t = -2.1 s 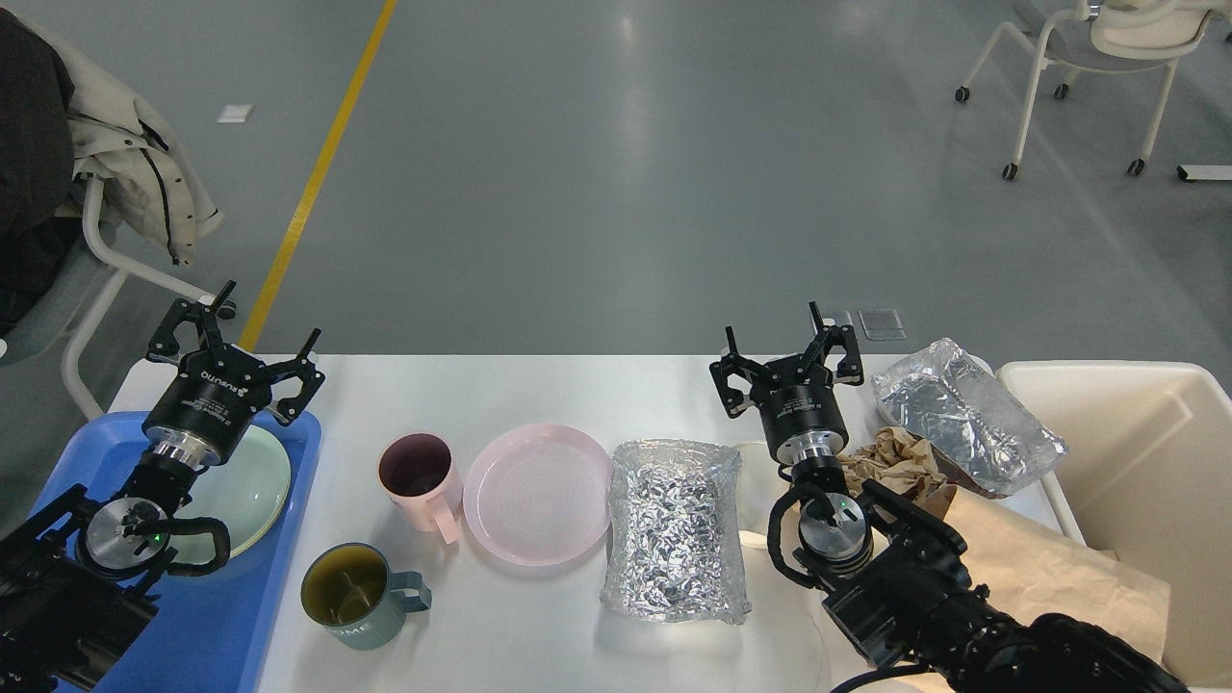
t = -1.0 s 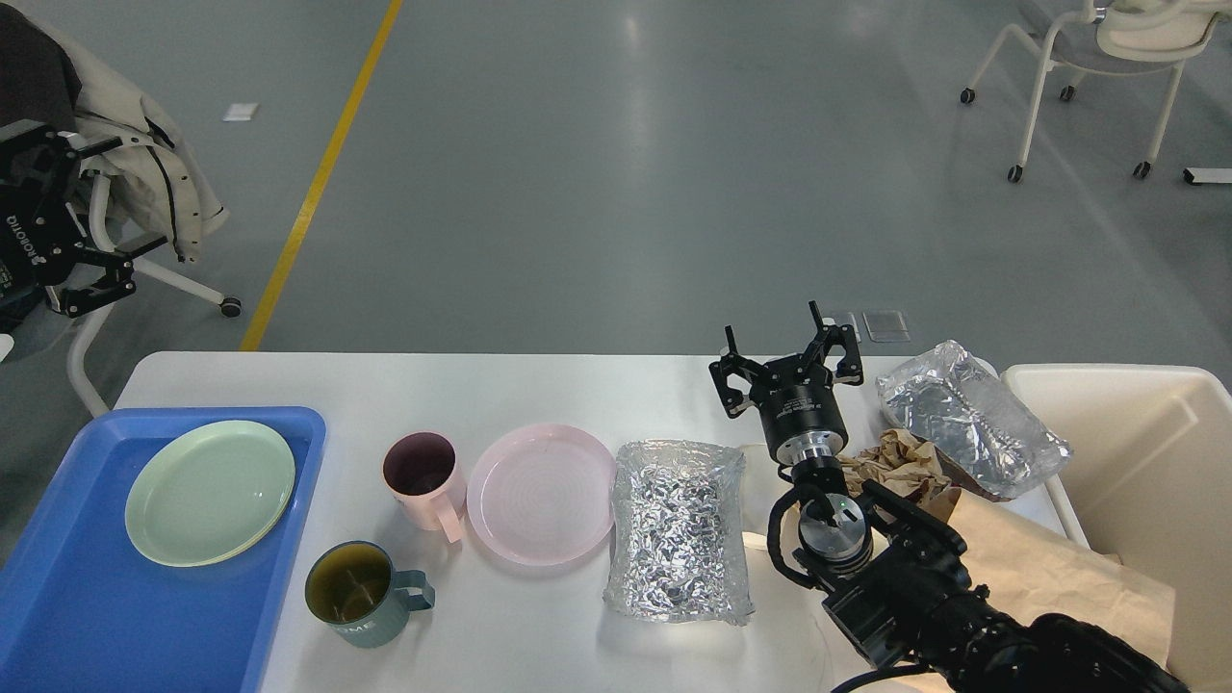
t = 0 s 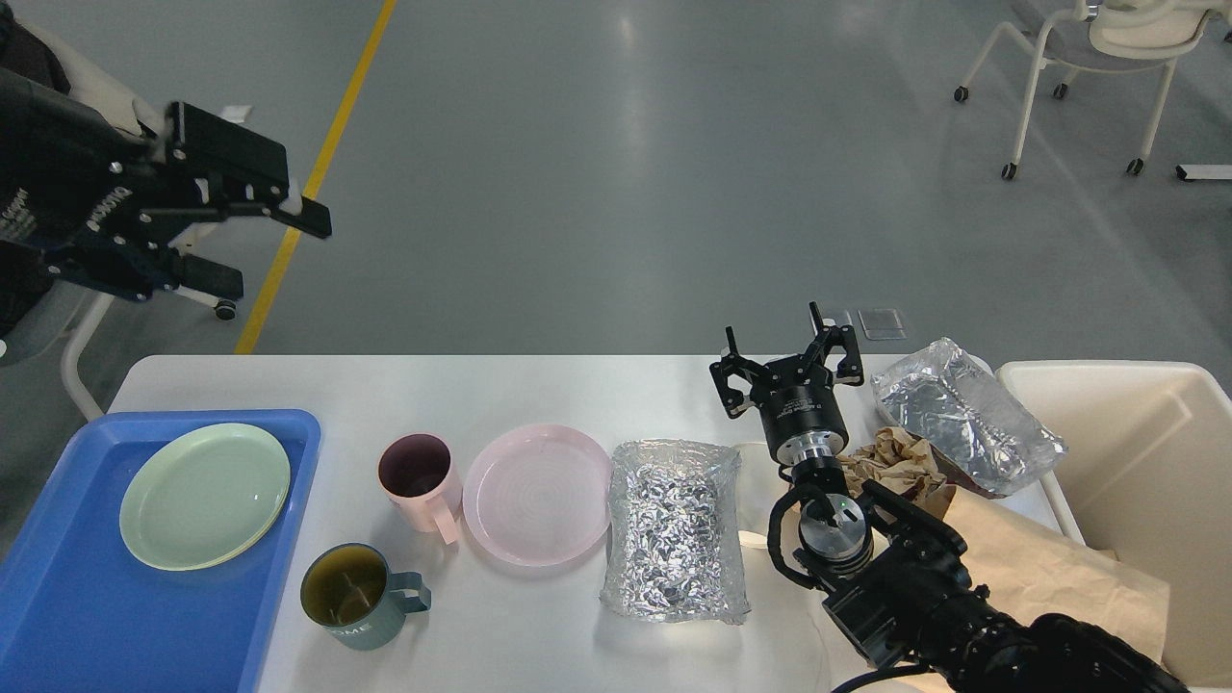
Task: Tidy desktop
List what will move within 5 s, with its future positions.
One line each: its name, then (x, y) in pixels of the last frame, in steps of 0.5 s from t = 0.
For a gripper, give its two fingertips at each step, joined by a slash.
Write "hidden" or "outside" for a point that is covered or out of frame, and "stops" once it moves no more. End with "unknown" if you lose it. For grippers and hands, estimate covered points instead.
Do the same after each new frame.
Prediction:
teal mug: (360, 597) (360, 597) (360, 597) (368, 598) (374, 602) (346, 559) (189, 408) (3, 498) (3, 612) (28, 655) (31, 666)
left gripper: (329, 223)/(243, 287) (310, 508)/(308, 522) (359, 559)/(354, 575) (369, 587)/(361, 602) (348, 597)/(340, 610) (310, 548)/(301, 560) (142, 373)/(123, 393) outside outside outside outside

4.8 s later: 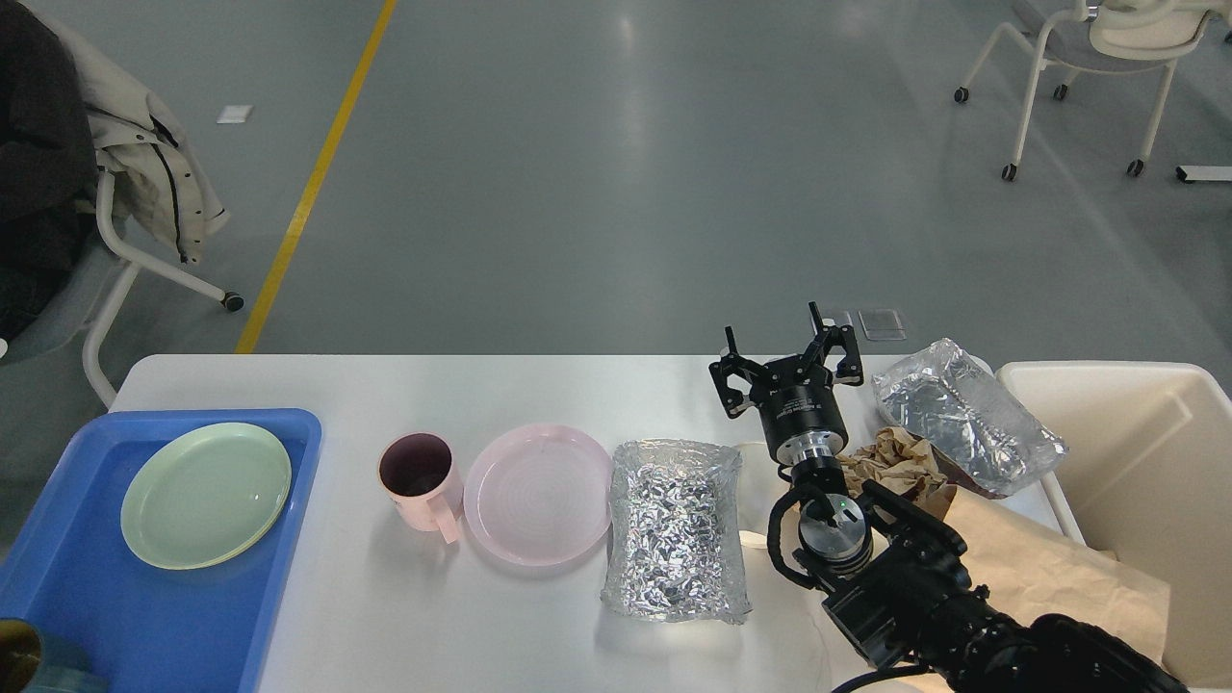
pink mug: (422, 485) (422, 485) (422, 485) (422, 485) (422, 485) (422, 485) (422, 485) (420, 483) (418, 466) (389, 403) (272, 509)
left gripper: outside (17, 499)/(15, 512) (83, 384)/(81, 397) (215, 351)/(212, 365) (318, 387)/(314, 403) (366, 436)/(362, 450) (406, 461)/(402, 474) (431, 481)/(424, 495) (432, 462)/(424, 476) (395, 383)/(387, 403) (277, 490)/(267, 509)

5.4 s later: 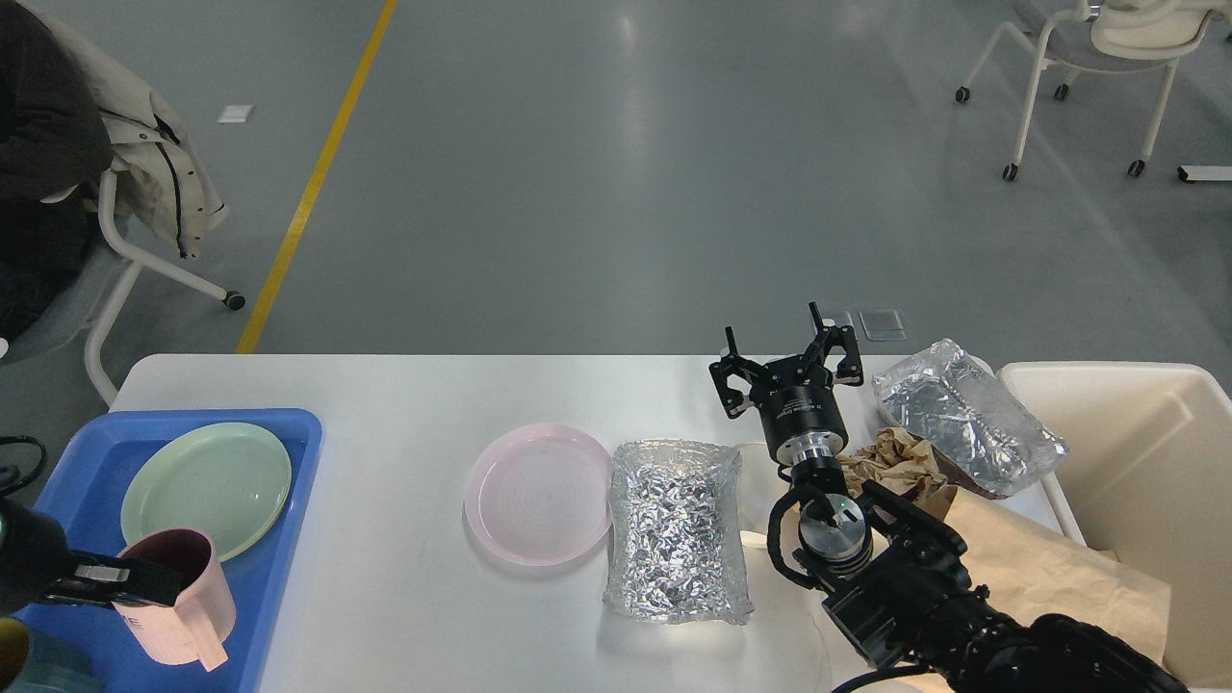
pink mug: (175, 597) (168, 628) (156, 658) stops
left gripper: (181, 577)/(169, 597) (175, 620)/(167, 637) (156, 645)/(149, 665) (159, 569)/(153, 587) (235, 238)/(184, 260) (387, 213)/(323, 230) (468, 377)/(444, 393) (499, 459)/(496, 475) (491, 463)/(489, 478) (500, 472)/(498, 486) (502, 483)/(500, 496)

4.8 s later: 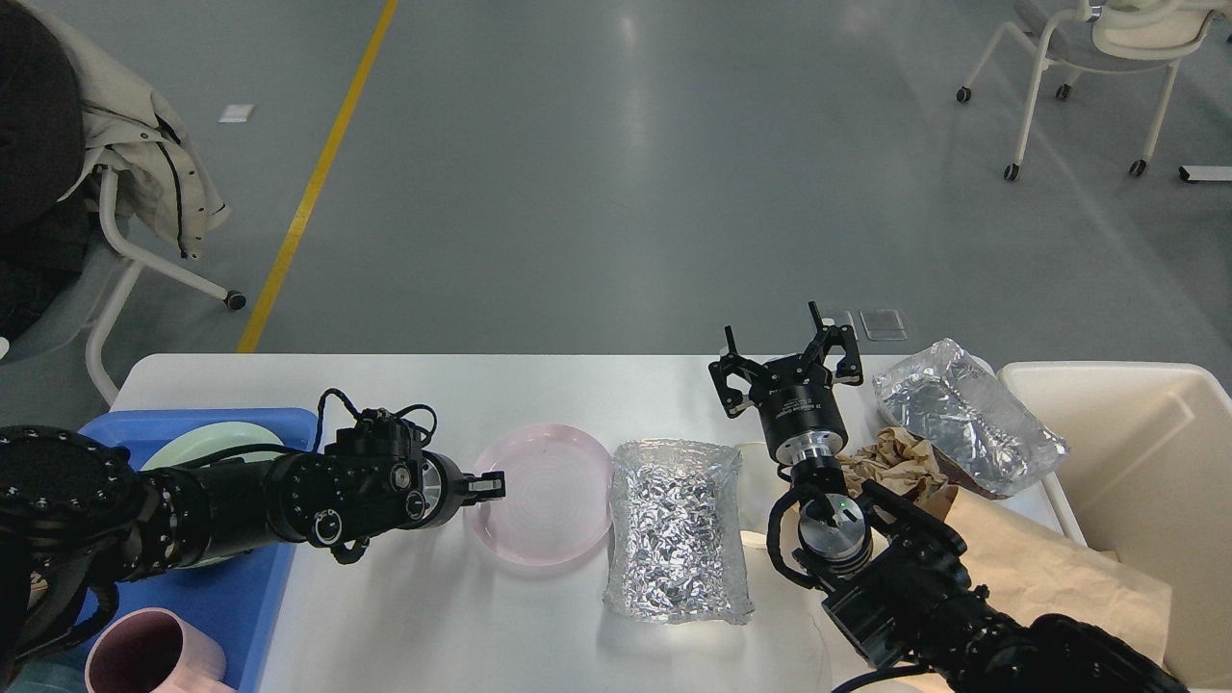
pink plate: (539, 495) (539, 495) (537, 508) (535, 472) (488, 345) (283, 301) (130, 353) (171, 435) (199, 487) (210, 495) (210, 495)
left gripper: (504, 479)/(502, 493) (497, 491)/(497, 502) (497, 489)/(497, 501) (491, 449)/(491, 461) (418, 307)/(414, 327) (195, 298)/(198, 312) (43, 362)/(46, 376) (96, 433)/(96, 446) (130, 475)/(131, 490) (132, 437)/(133, 461) (111, 201)/(107, 252)

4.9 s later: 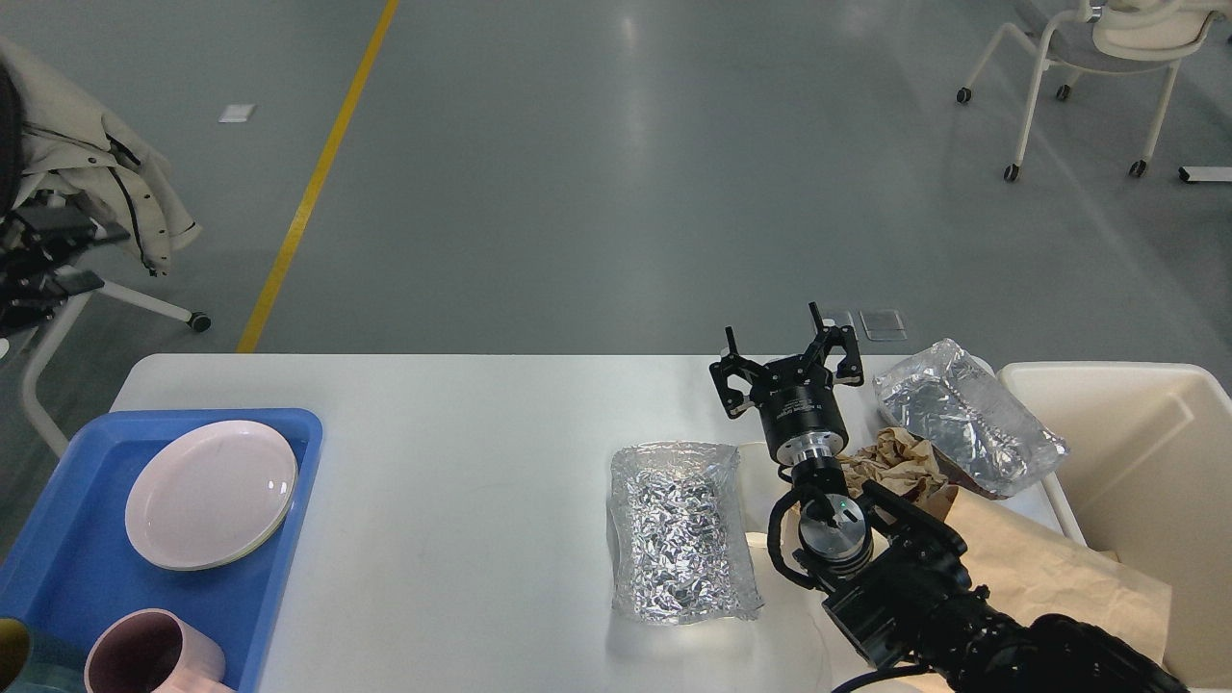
left gripper: (127, 235)/(102, 283) (20, 2)/(136, 73) (120, 38)/(226, 119) (172, 99)/(273, 166) (226, 219)/(314, 274) (228, 265)/(316, 314) (218, 283)/(306, 327) stops
right gripper: (730, 327)/(812, 302) (730, 327)/(812, 302) (730, 327)/(812, 302) (730, 327)/(812, 302) (730, 327)/(812, 302) (730, 327)/(812, 302) (730, 327)/(812, 302) (730, 327)/(812, 302) (717, 306)/(801, 280) (691, 239)/(783, 214) (744, 149)/(845, 138)

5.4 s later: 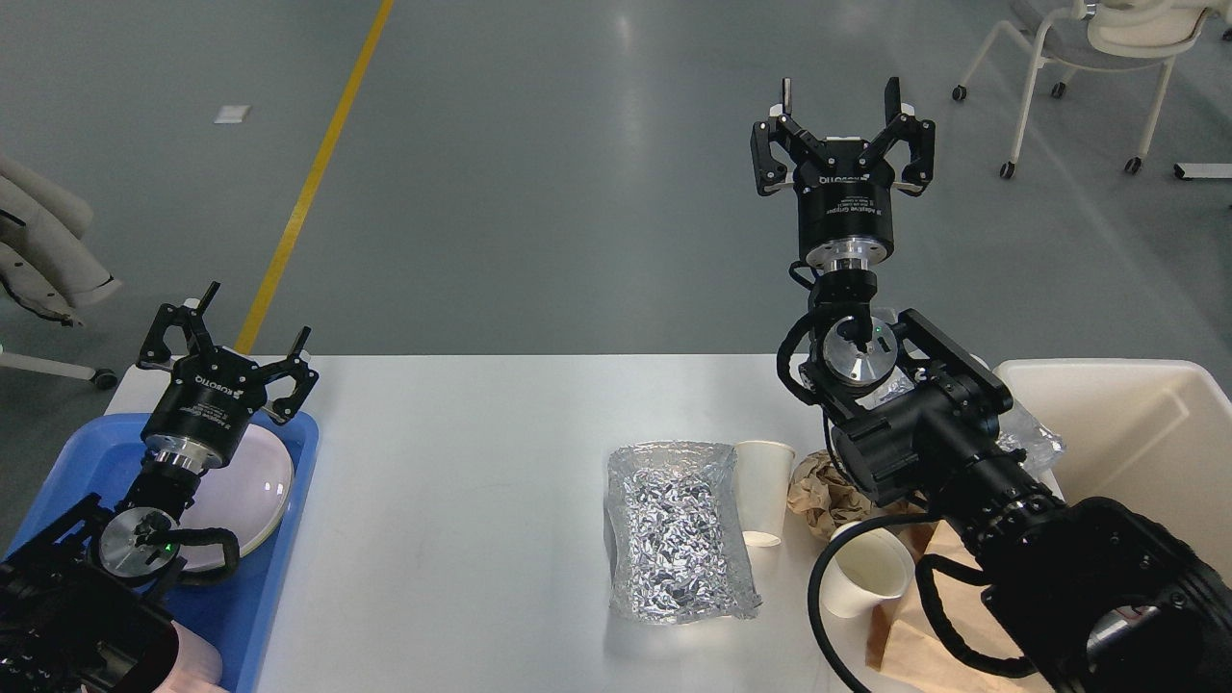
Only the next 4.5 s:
right gripper: (785, 79)/(893, 79) (816, 114)/(922, 89) (819, 147)/(917, 128) (691, 187)/(769, 214) (714, 204)/(806, 233) (845, 244)/(960, 257) (1000, 454)/(1110, 461) (1024, 562)/(1127, 590) (1064, 608)/(1169, 654) (1057, 633)/(1155, 680)

